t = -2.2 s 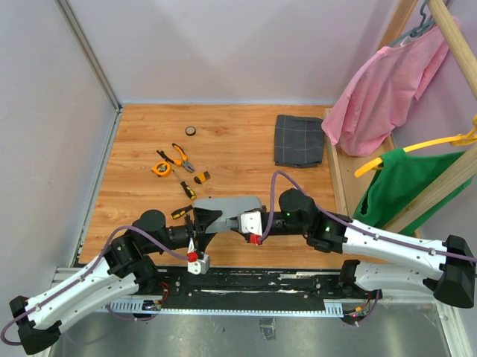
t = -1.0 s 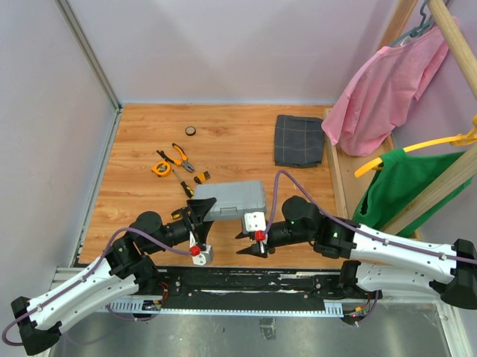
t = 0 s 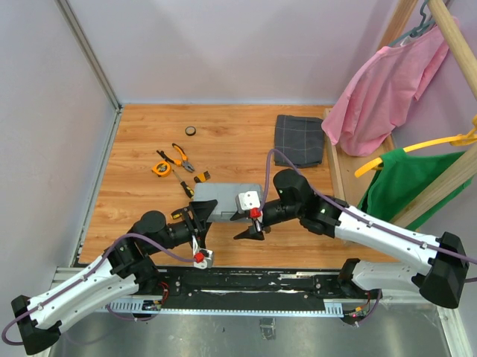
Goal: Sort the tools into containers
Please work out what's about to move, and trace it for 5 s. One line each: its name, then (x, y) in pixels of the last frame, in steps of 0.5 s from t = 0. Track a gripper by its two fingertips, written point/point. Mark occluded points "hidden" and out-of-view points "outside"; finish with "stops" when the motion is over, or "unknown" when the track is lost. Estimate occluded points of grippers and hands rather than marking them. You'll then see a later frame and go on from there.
robot's left gripper: (217, 203)/(217, 214) (217, 203)/(217, 214) (216, 202)/(216, 214) (216, 203)/(215, 214) (216, 207)/(215, 218) (211, 194)/(212, 206) (210, 193)/(212, 205) (212, 196)/(213, 207) (212, 197)/(214, 208) (212, 198)/(213, 210) (213, 200)/(214, 212)
robot's right gripper: (234, 237)/(230, 221) (230, 229)/(227, 211) (229, 230)/(226, 214) (229, 228)/(228, 215) (227, 235)/(226, 224) (230, 270)/(228, 261) (239, 257)/(236, 235) (228, 235)/(226, 215) (221, 228)/(220, 212) (221, 216)/(221, 215) (222, 214)/(222, 213)

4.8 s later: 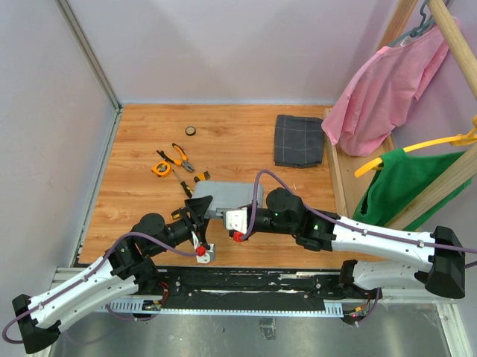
grey plastic tool case: (227, 201) (226, 202) (238, 199) (241, 198) (244, 210) (244, 210) (244, 210) (243, 209) (248, 205) (253, 195) (251, 201)
robot's left gripper: (212, 198)/(213, 210) (215, 203)/(217, 217) (218, 204)/(222, 231) (194, 184)/(214, 212) (195, 186)/(219, 197) (200, 194)/(224, 198) (193, 203)/(217, 200) (179, 196)/(205, 192) (176, 198)/(202, 192) (176, 203)/(202, 199) (177, 203)/(203, 200)
robot's right gripper: (221, 216)/(221, 214) (227, 211)/(227, 210) (241, 206)/(241, 204) (246, 214)/(245, 212) (266, 232)/(265, 210) (268, 213)/(282, 206) (274, 222)/(288, 227) (275, 226)/(285, 232) (285, 223)/(288, 224) (301, 202)/(302, 203) (289, 195)/(290, 195)

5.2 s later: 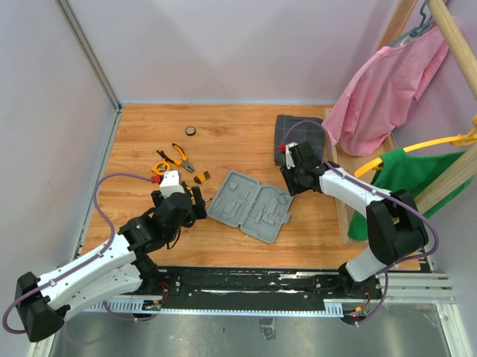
grey plastic tool case: (250, 207) (250, 207) (250, 208) (264, 208) stops
black and yellow screwdriver: (190, 208) (190, 208) (190, 208) (190, 208) (190, 208) (190, 208) (191, 210) (195, 214) (203, 217) (211, 218) (210, 218)
robot's left gripper: (177, 203)/(203, 200) (177, 203)/(203, 200) (178, 203)/(204, 199) (178, 204)/(205, 201) (179, 206)/(201, 205) (182, 201)/(203, 202) (185, 204)/(199, 206) (198, 207)/(201, 207) (203, 200)/(203, 200) (200, 202)/(210, 202) (204, 214)/(218, 213)
robot's right gripper: (290, 190)/(298, 187) (286, 200)/(302, 203) (288, 212)/(292, 213) (296, 197)/(298, 197) (289, 182)/(301, 179) (285, 191)/(297, 188) (282, 194)/(292, 190) (282, 194)/(292, 191) (288, 192)/(302, 189) (288, 194)/(303, 192) (287, 197)/(303, 196)

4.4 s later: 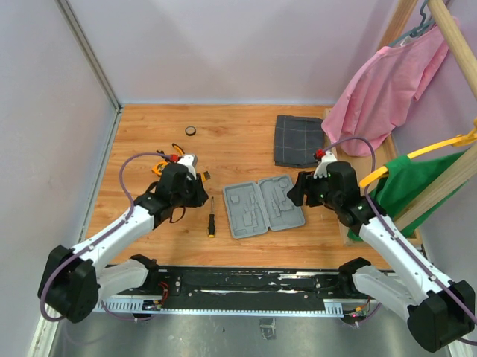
black and yellow screwdriver: (212, 218) (210, 218) (209, 218) (209, 218) (206, 213) (213, 200) (219, 196) (221, 195) (228, 194) (245, 195) (264, 197)
robot's left gripper: (202, 196)/(208, 196) (204, 213)/(219, 212) (204, 216)/(216, 216) (209, 214)/(213, 214) (206, 207)/(209, 208) (212, 193)/(215, 193) (220, 191)/(223, 192) (222, 192)/(224, 193) (209, 187)/(221, 192) (170, 179)/(195, 178) (143, 188)/(170, 183)
robot's right gripper: (288, 193)/(304, 191) (287, 197)/(303, 196) (287, 198)/(302, 197) (287, 199)/(302, 197) (289, 193)/(306, 191) (261, 198)/(276, 191) (222, 210)/(233, 198) (214, 203)/(218, 199) (219, 201)/(222, 199) (251, 201)/(254, 199) (271, 202)/(275, 199)

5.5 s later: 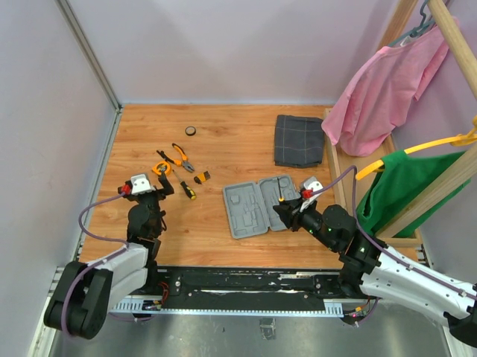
black and yellow screwdriver: (282, 199) (281, 202) (279, 205) (277, 194) (289, 188) (283, 177) (282, 181) (278, 180) (270, 185) (261, 199) (261, 204)
robot's right gripper: (275, 205)/(279, 201) (276, 205)/(280, 201) (277, 208)/(280, 203) (279, 200)/(283, 196) (287, 195)/(291, 192) (279, 181)/(284, 180) (279, 187)/(283, 185) (274, 184)/(279, 181) (264, 190)/(269, 189) (259, 209)/(264, 208) (259, 211)/(264, 210)

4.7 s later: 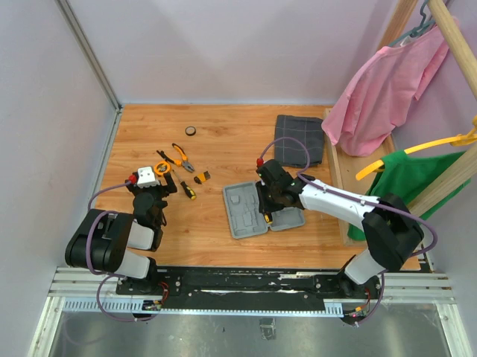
robot's right gripper: (261, 210)/(265, 209) (258, 213)/(263, 211) (256, 211)/(261, 210) (255, 210)/(261, 208) (254, 209)/(262, 207) (253, 198)/(264, 194) (262, 199)/(281, 194) (272, 204)/(295, 196) (262, 220)/(278, 212) (257, 213)/(263, 210) (255, 214)/(259, 212)

